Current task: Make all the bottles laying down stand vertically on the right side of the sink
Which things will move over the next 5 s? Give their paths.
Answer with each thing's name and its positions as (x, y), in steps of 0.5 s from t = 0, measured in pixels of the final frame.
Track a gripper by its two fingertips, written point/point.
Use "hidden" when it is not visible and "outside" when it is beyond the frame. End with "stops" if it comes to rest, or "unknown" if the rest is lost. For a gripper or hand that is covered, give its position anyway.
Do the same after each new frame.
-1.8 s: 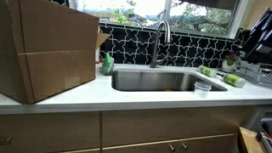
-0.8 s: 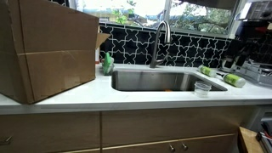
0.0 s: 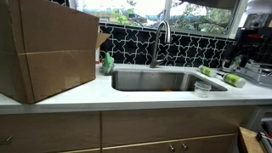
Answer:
gripper: (240, 67)/(227, 68) (236, 66)/(223, 66) (234, 66)/(222, 66) (236, 67)/(224, 67) (236, 68)/(223, 67) (231, 71)/(220, 71) (230, 74)/(219, 74) (229, 77)/(219, 76) (225, 77)/(221, 77) (226, 74)/(222, 75) (229, 69)/(225, 69)

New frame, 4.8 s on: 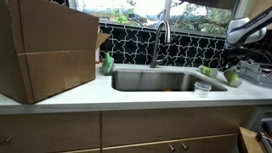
gripper: (228, 71)/(224, 71) (229, 67)/(225, 67) (231, 65)/(226, 65) (233, 64)/(228, 64) (234, 64)/(228, 64) (237, 64)/(223, 65) (237, 66)/(222, 66) (240, 65)/(224, 66) (249, 58)/(233, 59) (251, 53)/(235, 53) (250, 51)/(234, 51)

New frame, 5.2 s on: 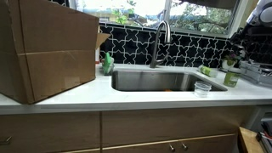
gripper: (245, 47)/(231, 47) (232, 47)/(220, 48) (231, 46)/(220, 48) (224, 54)/(214, 55) (216, 58)/(207, 58) (213, 63)/(204, 63) (209, 63)/(200, 63) (206, 67)/(197, 66) (205, 69)/(197, 69) (203, 70)/(197, 69) (203, 67)/(196, 67)

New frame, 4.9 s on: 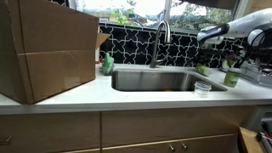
green bottle with white cap: (204, 70) (204, 66) (207, 65) (210, 64) (214, 64) (215, 64) (213, 64) (213, 64) (216, 64) (215, 66) (218, 68)
gripper: (202, 68)/(196, 68) (204, 63)/(197, 63) (209, 61)/(202, 62) (213, 60)/(205, 62) (217, 58)/(210, 60) (220, 56)/(212, 58) (219, 56)/(211, 57) (219, 55)/(211, 56) (223, 53)/(215, 54) (222, 54)/(214, 55) (223, 56)/(216, 57)

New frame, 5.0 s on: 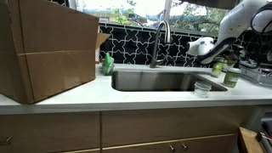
gripper: (223, 56)/(216, 57) (224, 58)/(217, 58) (225, 58)/(216, 59) (227, 57)/(217, 57) (230, 53)/(219, 54) (233, 49)/(223, 50) (237, 43)/(226, 45) (242, 38)/(229, 39) (238, 37)/(225, 37) (231, 40)/(218, 40) (228, 41)/(214, 40)

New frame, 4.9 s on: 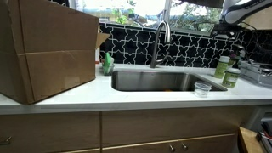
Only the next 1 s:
gripper: (228, 41)/(214, 40) (226, 42)/(213, 40) (237, 38)/(222, 36)

